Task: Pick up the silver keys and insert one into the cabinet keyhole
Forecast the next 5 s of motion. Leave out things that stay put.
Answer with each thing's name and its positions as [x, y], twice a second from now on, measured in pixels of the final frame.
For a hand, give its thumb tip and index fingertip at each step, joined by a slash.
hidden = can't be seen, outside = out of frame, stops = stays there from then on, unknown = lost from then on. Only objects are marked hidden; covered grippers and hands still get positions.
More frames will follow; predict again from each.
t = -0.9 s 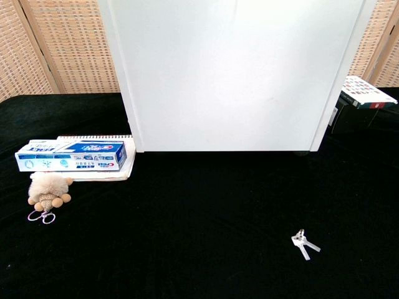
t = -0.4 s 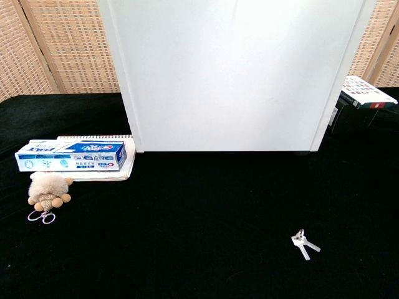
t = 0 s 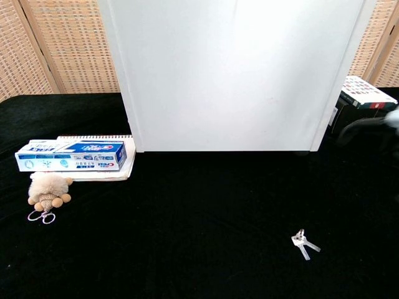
silver keys on a ring: [304, 244] [304, 244] [304, 244] [304, 244] [304, 244] [304, 244] [303, 242] [300, 238] [287, 197] [274, 130] [261, 26]
right robot hand: [382, 194]/[340, 145] [321, 221]/[291, 194] [299, 230]/[285, 219] [298, 236]/[290, 229] [300, 239]/[295, 235] [301, 239]/[297, 236] [301, 237]/[297, 234] [300, 230]/[297, 227] [294, 195]/[290, 191] [282, 124]/[279, 120] [269, 13]/[265, 11]

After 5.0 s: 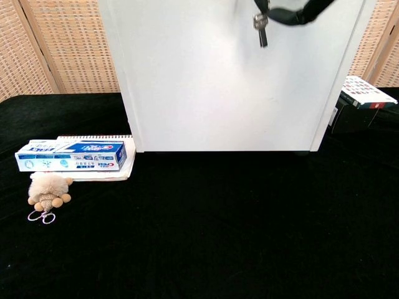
silver keys on a ring: [261, 26] [243, 8] [233, 3] [233, 4] [241, 2] [245, 3] [246, 4] [247, 3] [242, 8] [238, 14] [238, 14]

